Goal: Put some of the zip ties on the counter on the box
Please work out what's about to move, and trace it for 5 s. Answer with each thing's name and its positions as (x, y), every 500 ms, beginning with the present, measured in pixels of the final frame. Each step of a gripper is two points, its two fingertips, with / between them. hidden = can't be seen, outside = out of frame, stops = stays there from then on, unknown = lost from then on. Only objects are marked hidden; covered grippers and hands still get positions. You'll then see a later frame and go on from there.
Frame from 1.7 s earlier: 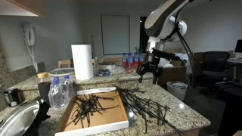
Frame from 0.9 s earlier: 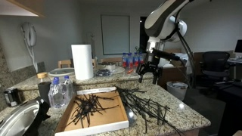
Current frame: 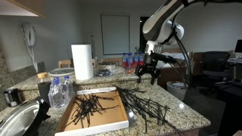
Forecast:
gripper: (152, 84)/(139, 83) (155, 94)/(143, 96) (156, 102)/(144, 105) (160, 106)/(148, 111) (162, 110)/(151, 117) (161, 113)/(151, 119) (158, 116)/(154, 119) (158, 116)/(157, 117) (153, 107)/(152, 108) (146, 96)/(145, 96) (133, 83)/(132, 83)

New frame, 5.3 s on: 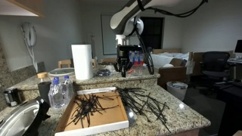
gripper: (125, 78)/(123, 78) (117, 77)/(116, 77) (127, 81)/(121, 81) (139, 89)/(128, 88) (142, 97)/(131, 98) (139, 99)/(128, 100) (134, 94)/(123, 95) (134, 96)/(124, 97) (131, 96)/(126, 97) (131, 97)/(130, 98) (133, 97)/(132, 98)

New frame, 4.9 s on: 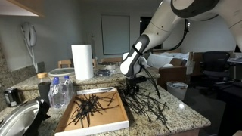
gripper: (133, 97)/(132, 98) (133, 96)/(128, 97) (135, 96)/(125, 97) (136, 98)/(127, 98) (134, 98)/(130, 99) (132, 99)/(132, 99) (135, 99)/(130, 99) (138, 100)/(128, 102) (138, 101)/(129, 102) (133, 102)/(131, 102) (133, 102)/(132, 102)

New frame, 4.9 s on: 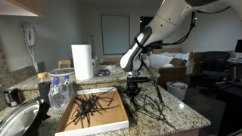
bunch of black zip ties: (132, 104) (131, 102) (126, 93) (114, 89) (94, 100) (91, 105) stops
gripper: (133, 102)/(132, 102) (131, 100)/(130, 100) (127, 88)/(125, 88) (113, 83)/(112, 83) (95, 91)/(93, 91) (94, 90)/(88, 90) (105, 87)/(92, 86) (128, 89)/(115, 87) (143, 88)/(131, 87) (152, 96)/(140, 95) (159, 99)/(146, 98)

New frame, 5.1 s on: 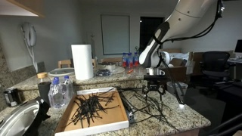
small bunch of black zip ties: (153, 107) (153, 107) (153, 107) (153, 107) (152, 107) (152, 107) (150, 108) (148, 108) (146, 105) (145, 98) (139, 89)
gripper: (161, 101)/(147, 100) (166, 105)/(153, 104) (163, 103)/(150, 102) (159, 104)/(146, 102) (156, 103)/(143, 101) (156, 105)/(143, 103) (151, 104)/(143, 103) (147, 103)/(145, 103) (147, 103)/(147, 103) (145, 98)/(145, 98) (140, 82)/(140, 82)

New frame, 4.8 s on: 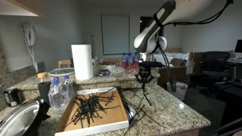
small bunch of black zip ties: (144, 94) (131, 81) (105, 81) (92, 88) (94, 98) (95, 105) stops
gripper: (143, 89)/(143, 89) (129, 73)/(128, 73) (105, 74)/(105, 74) (95, 83)/(94, 83) (95, 87)/(91, 86) (99, 87)/(87, 86) (119, 81)/(105, 80) (140, 93)/(126, 93) (142, 101)/(129, 101) (140, 105)/(127, 105) (136, 105)/(124, 104)

